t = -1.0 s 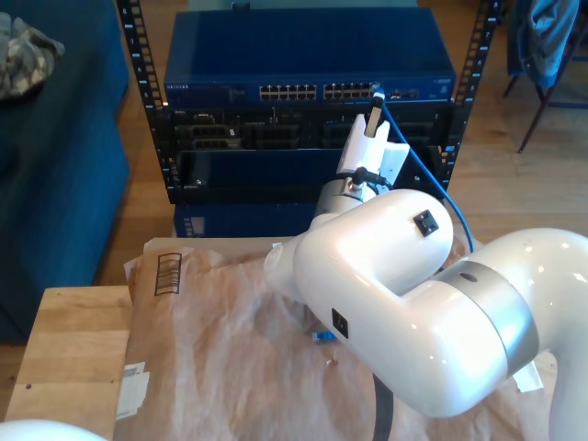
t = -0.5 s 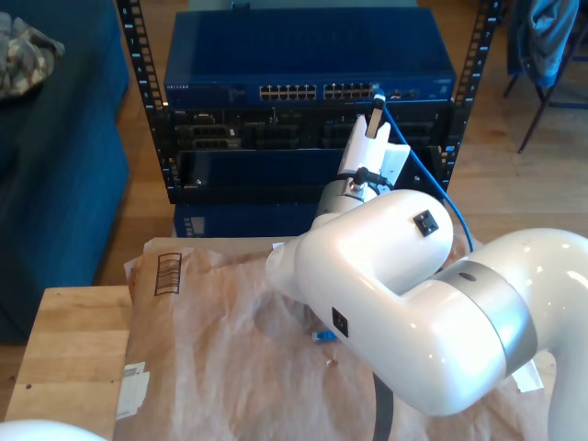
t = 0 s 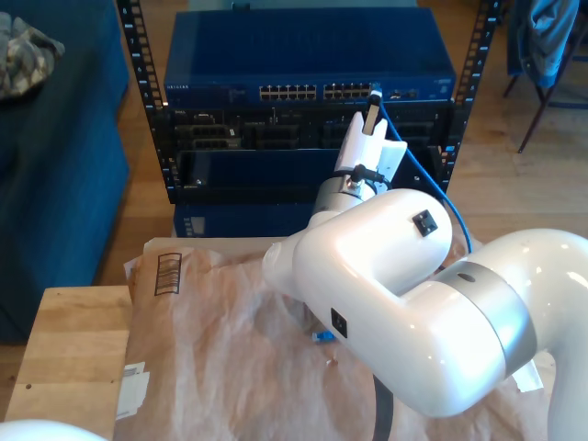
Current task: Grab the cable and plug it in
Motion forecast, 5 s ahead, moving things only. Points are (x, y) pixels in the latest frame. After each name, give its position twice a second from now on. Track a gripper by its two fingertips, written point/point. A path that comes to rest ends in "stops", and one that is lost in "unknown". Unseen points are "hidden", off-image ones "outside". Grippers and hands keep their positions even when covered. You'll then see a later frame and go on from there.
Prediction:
robot's right gripper: (375, 101)/(374, 105) (375, 99)/(374, 103) (376, 98)/(374, 102) (375, 102)/(373, 107) (376, 101)/(373, 110) (415, 91)/(411, 107) (481, 95)/(473, 120) (565, 94)/(552, 138) outside outside outside

